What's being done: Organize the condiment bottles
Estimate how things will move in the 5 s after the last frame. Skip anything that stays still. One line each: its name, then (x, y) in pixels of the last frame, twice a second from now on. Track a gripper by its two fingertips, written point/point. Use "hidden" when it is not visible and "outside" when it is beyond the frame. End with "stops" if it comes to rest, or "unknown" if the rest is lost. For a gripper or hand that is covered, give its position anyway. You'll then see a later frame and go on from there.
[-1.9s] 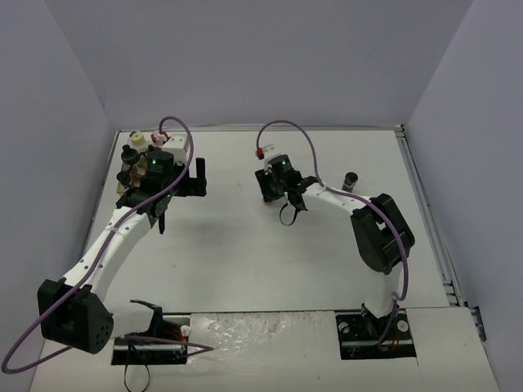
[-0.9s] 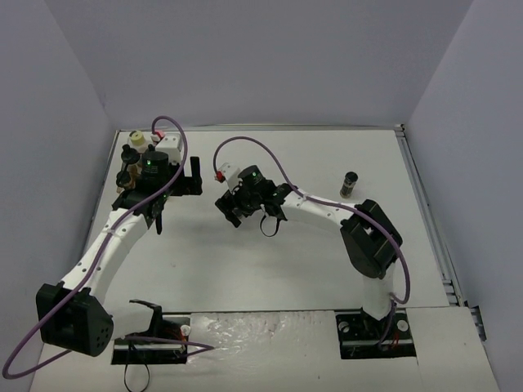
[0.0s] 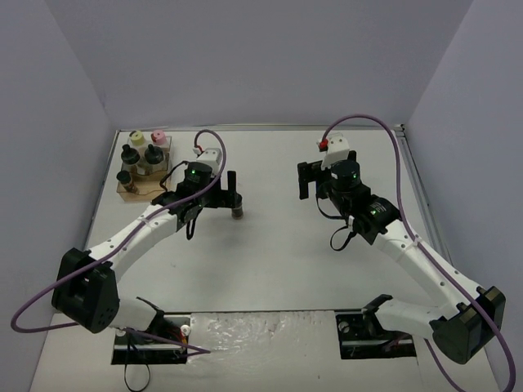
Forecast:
black-capped brown spice jar: (237, 207) (237, 207) (237, 207) (235, 206) hidden (144, 176) (143, 178) (142, 180) hidden hidden hidden
black-capped pale spice jar: hidden hidden hidden hidden hidden hidden hidden hidden hidden (349, 185) (331, 183)
robot's left gripper: (208, 194)/(236, 196) (217, 200)/(245, 204) (222, 201)/(245, 203) (228, 203)/(239, 204) (177, 176)/(189, 174) (136, 172)/(146, 168) (138, 180)/(149, 176) (133, 185)/(155, 175) (136, 181)/(163, 170) (167, 187)/(196, 184) (175, 188)/(204, 189)
robot's right gripper: (301, 179)/(333, 171) (303, 183)/(336, 175) (306, 183)/(339, 175) (307, 182)/(340, 175) (309, 183)/(342, 176) (309, 184)/(342, 177) (309, 185)/(342, 178) (308, 186)/(341, 179) (337, 178)/(369, 183) (342, 182)/(365, 187) (339, 180)/(350, 181)

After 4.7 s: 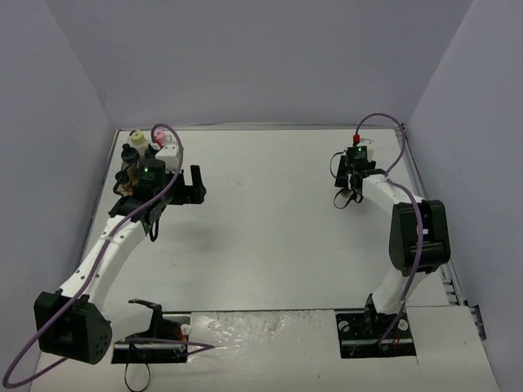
black-capped pale spice jar: (349, 185) (322, 182) (235, 200) (237, 206) (237, 207) (237, 207) (237, 207) (234, 205) (207, 185) (162, 161) (158, 167)
robot's left gripper: (175, 190)/(204, 190) (175, 188)/(204, 189) (174, 188)/(204, 189) (172, 188)/(202, 188) (178, 187)/(207, 187) (215, 196)/(242, 200) (222, 196)/(247, 200) (230, 202)/(240, 204) (194, 179)/(205, 179) (155, 163)/(166, 160) (150, 166)/(160, 162)
robot's right gripper: (344, 184)/(358, 186) (316, 182)/(327, 182) (234, 202)/(243, 196) (232, 211)/(245, 202) (236, 218)/(260, 202) (292, 198)/(325, 189) (311, 204)/(344, 199) (312, 206)/(345, 202) stops

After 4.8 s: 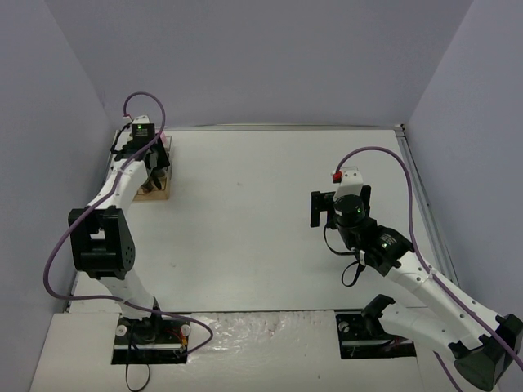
black-capped pale spice jar: (159, 167) (156, 169) (156, 169) (155, 172) (157, 177) stops
robot's left gripper: (151, 166)/(162, 163) (146, 167)/(157, 163) (147, 167)/(157, 163) (146, 171)/(156, 167) (149, 176)/(160, 173) (151, 182)/(163, 177) (149, 182)/(168, 176) (131, 174)/(161, 163) (111, 194)/(149, 187) (95, 205)/(135, 196) (115, 223)/(150, 214)
robot's right gripper: (314, 207)/(348, 203) (315, 207)/(348, 203) (314, 207)/(348, 203) (314, 208)/(347, 203) (314, 208)/(347, 203) (313, 208)/(347, 203) (314, 207)/(347, 203) (321, 191)/(356, 189) (362, 177)/(402, 177) (371, 174)/(413, 176) (369, 177)/(411, 177)

